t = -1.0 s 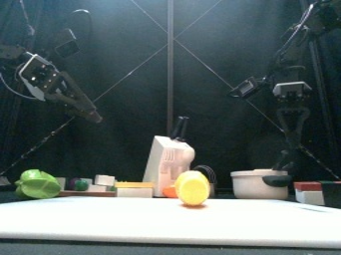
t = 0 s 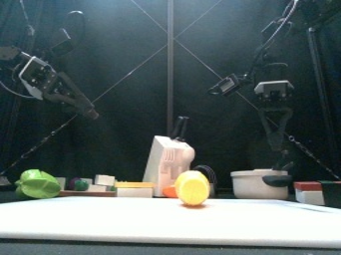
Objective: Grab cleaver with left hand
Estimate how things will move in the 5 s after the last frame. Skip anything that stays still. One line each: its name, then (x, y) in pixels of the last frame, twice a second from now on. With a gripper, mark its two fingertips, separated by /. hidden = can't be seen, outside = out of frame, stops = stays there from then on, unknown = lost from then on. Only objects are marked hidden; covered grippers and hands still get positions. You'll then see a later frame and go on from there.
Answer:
right gripper: (275, 150)/(278, 150) (275, 147)/(277, 148) (274, 145)/(277, 145) (274, 142)/(277, 143) (276, 141)/(284, 148) (278, 140)/(291, 153) (280, 139)/(298, 159) (276, 144)/(294, 163) (270, 147)/(290, 165) (270, 151)/(288, 167) (271, 156)/(281, 167)

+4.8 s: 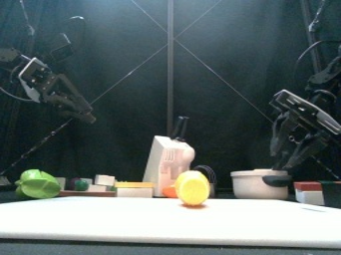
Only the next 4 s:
cleaver with black handle: (265, 176) (256, 172) (251, 165) (251, 150) (244, 133) (222, 105) (193, 78) (175, 79) (169, 79)
white pot with dark handles: (261, 185) (252, 184) (246, 184) stops
left gripper: (95, 119)/(92, 122) (95, 119)/(92, 122) (95, 119)/(92, 123) (94, 120)/(92, 123) (98, 108)/(97, 115) (108, 76)/(108, 93) (114, 51)/(116, 76) (124, 49)/(124, 74) (141, 58)/(135, 81)
right gripper: (273, 155)/(286, 168) (269, 157)/(274, 165) (269, 151)/(272, 156) (275, 135)/(279, 140) (271, 118)/(276, 124) (252, 96)/(256, 101) (228, 75)/(230, 81) (213, 75)/(215, 80) (208, 75)/(210, 80)

